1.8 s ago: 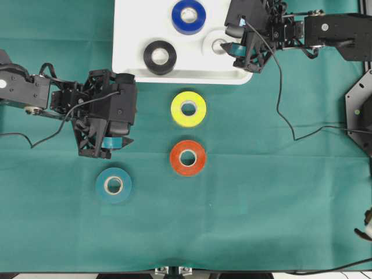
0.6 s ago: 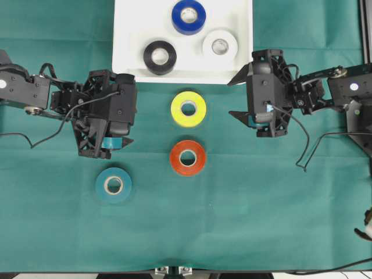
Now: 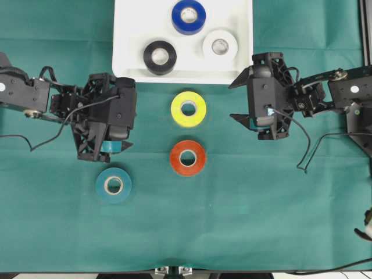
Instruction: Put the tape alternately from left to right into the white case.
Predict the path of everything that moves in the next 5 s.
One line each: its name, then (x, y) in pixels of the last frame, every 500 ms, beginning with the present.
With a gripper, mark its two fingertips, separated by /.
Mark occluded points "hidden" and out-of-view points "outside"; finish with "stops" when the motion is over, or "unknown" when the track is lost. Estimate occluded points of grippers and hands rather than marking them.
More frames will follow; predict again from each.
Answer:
teal tape roll: (113, 185) (113, 185) (113, 185) (113, 185) (113, 185) (114, 184) (116, 182) (119, 182) (122, 182) (129, 165) (140, 137)
robot's left gripper: (135, 121)/(133, 139) (128, 143)/(126, 161) (116, 161)/(115, 178) (115, 161)/(114, 177) (118, 162)/(118, 179) (118, 169)/(118, 172) (119, 170)/(119, 173) (125, 173)/(125, 176) (126, 173)/(126, 176) (134, 152)/(134, 154) (145, 124)/(145, 127)

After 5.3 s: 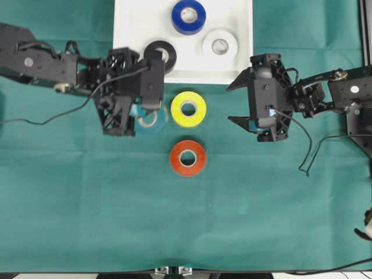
teal tape roll: (148, 118) (165, 89) (174, 74) (182, 60) (190, 48) stops
robot's left gripper: (155, 101)/(155, 104) (172, 72)/(172, 75) (189, 45)/(188, 48) (193, 35)/(193, 38) (195, 33)/(195, 36) (194, 16)/(194, 55) (195, 18)/(194, 57) (183, 33)/(180, 72) (166, 53)/(162, 91) (152, 74)/(148, 112) (147, 81)/(144, 119)

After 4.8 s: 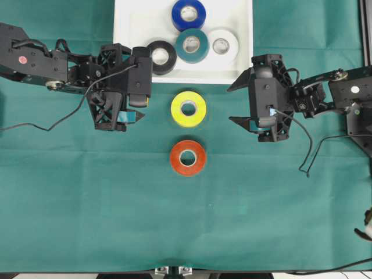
red tape roll: (188, 158) (188, 158) (188, 158) (188, 158) (188, 158) (187, 156) (186, 154) (183, 154) (182, 152) (188, 137) (194, 110)
robot's right gripper: (232, 121)/(231, 88) (229, 126)/(228, 93) (207, 151)/(202, 117) (192, 157)/(187, 124) (186, 161)/(180, 130) (183, 158)/(178, 127) (181, 149)/(179, 138) (180, 151)/(178, 140) (181, 144)/(179, 132) (182, 139)/(181, 127) (190, 106)/(191, 94)

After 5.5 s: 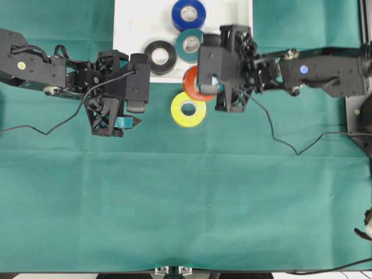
red tape roll: (201, 83) (210, 52) (218, 25) (221, 15) stops
robot's right gripper: (200, 75)/(202, 63) (208, 45)/(211, 34) (220, 16)/(224, 5) outside (228, 8)/outside (230, 11)/outside (234, 21)/outside (230, 58)/(239, 26) (233, 92)/(236, 59) (241, 98)/(243, 65) (241, 98)/(243, 65)

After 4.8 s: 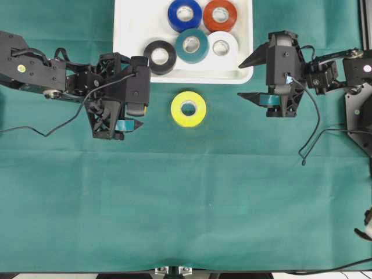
yellow tape roll: (188, 109) (188, 109) (188, 109) (188, 109) (188, 109) (188, 109) (189, 111) (188, 112) (187, 112) (178, 116) (168, 91)
robot's left gripper: (146, 90)/(143, 127) (151, 97)/(146, 134) (170, 105)/(165, 141) (181, 107)/(176, 143) (193, 109)/(188, 145) (191, 107)/(187, 142) (192, 117)/(190, 132) (191, 123)/(191, 126) (191, 122)/(190, 125) (183, 125)/(183, 128) (176, 113)/(176, 116)

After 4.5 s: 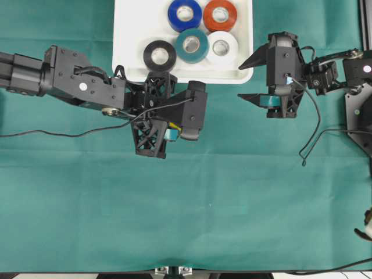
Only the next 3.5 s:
yellow tape roll: (178, 116) (168, 91) (158, 62) (150, 24) (150, 14) (151, 17) (152, 20) (153, 23)
robot's left gripper: (183, 125)/(183, 128) (176, 113)/(176, 116) (161, 70)/(161, 73) (155, 31)/(156, 34) (154, 22)/(155, 26) (147, 13)/(152, 43) (146, 23)/(150, 54) (155, 52)/(154, 83)

